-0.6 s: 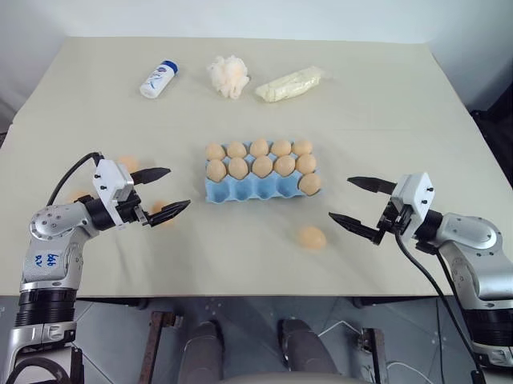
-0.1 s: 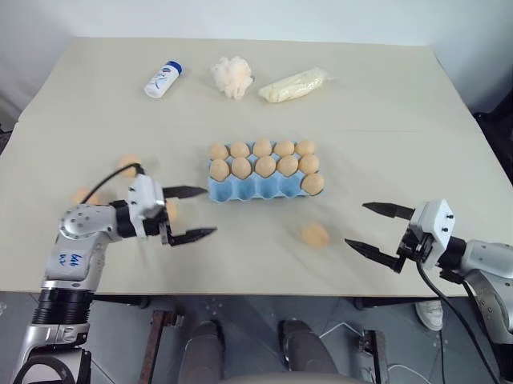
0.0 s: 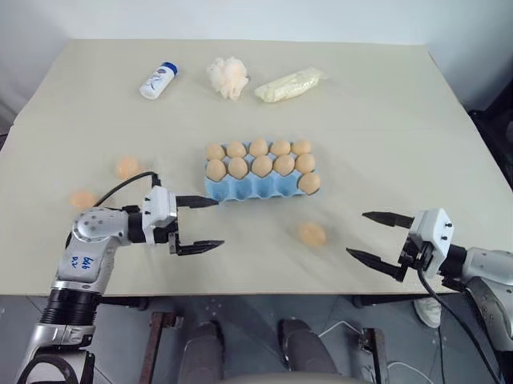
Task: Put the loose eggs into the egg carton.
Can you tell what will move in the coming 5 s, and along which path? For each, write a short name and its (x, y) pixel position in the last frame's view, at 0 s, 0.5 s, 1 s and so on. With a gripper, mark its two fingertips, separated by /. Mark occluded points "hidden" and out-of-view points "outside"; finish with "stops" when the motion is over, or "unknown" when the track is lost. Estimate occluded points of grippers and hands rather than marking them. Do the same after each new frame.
brown egg: (312, 234) (305, 214) (299, 193) (281, 182) (281, 182) (284, 182) (286, 182) (290, 183) (293, 183) (291, 183) (288, 182)
brown egg: hidden hidden hidden hidden (155, 216) (164, 206) (172, 197) (220, 181) (269, 167) (268, 173) (266, 179)
brown egg: (83, 201) (79, 203) (75, 206) (74, 206) (72, 208) (79, 204) (82, 202) stops
brown egg: (127, 167) (123, 169) (119, 170) (117, 170) (116, 171) (123, 168) (127, 166) stops
left gripper: (219, 202)/(224, 242) (215, 204)/(222, 242) (212, 205)/(219, 243) (208, 201)/(218, 239) (121, 212)/(145, 242) (137, 202)/(158, 229) (172, 185)/(188, 208) (232, 167)/(244, 191) (281, 155)/(292, 177) (220, 174)/(239, 193) (145, 198)/(175, 212)
right gripper: (362, 214)/(346, 249) (334, 199)/(315, 225) (305, 184)/(284, 202) (285, 160)/(268, 188) (305, 200)/(297, 238) (303, 202)/(295, 240) (302, 203)/(292, 241) (304, 202)/(292, 240) (309, 201)/(295, 238) (305, 194)/(289, 232) (293, 187)/(278, 227)

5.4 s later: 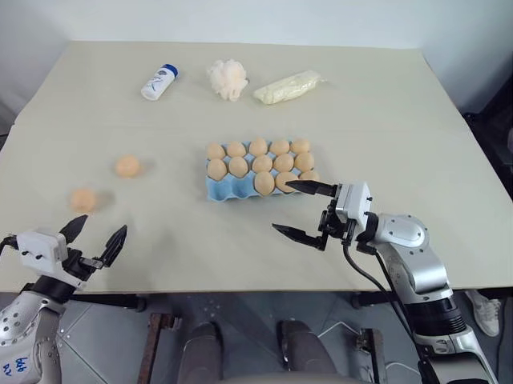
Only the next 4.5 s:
brown egg: (83, 200) (80, 202) (87, 198) (154, 186) (237, 177) (239, 181) (241, 184) (241, 184) (236, 185) (236, 185)
brown egg: (128, 166) (125, 167) (125, 167) (126, 167) (127, 167) (128, 167) (128, 166) (128, 166) (126, 168) (143, 168)
left gripper: (87, 214)/(127, 225) (42, 195)/(84, 191) (74, 187)/(107, 184) (155, 176)/(172, 182) (228, 167)/(240, 185) (178, 172)/(200, 191) (128, 178)/(159, 197) (85, 189)/(123, 194) (118, 148)/(151, 154) (150, 150)/(165, 156)
right gripper: (285, 183)/(272, 224) (286, 184)/(273, 225) (290, 182)/(275, 222) (315, 185)/(297, 222) (346, 189)/(325, 224) (336, 187)/(316, 223) (326, 184)/(308, 222) (316, 180)/(298, 218) stops

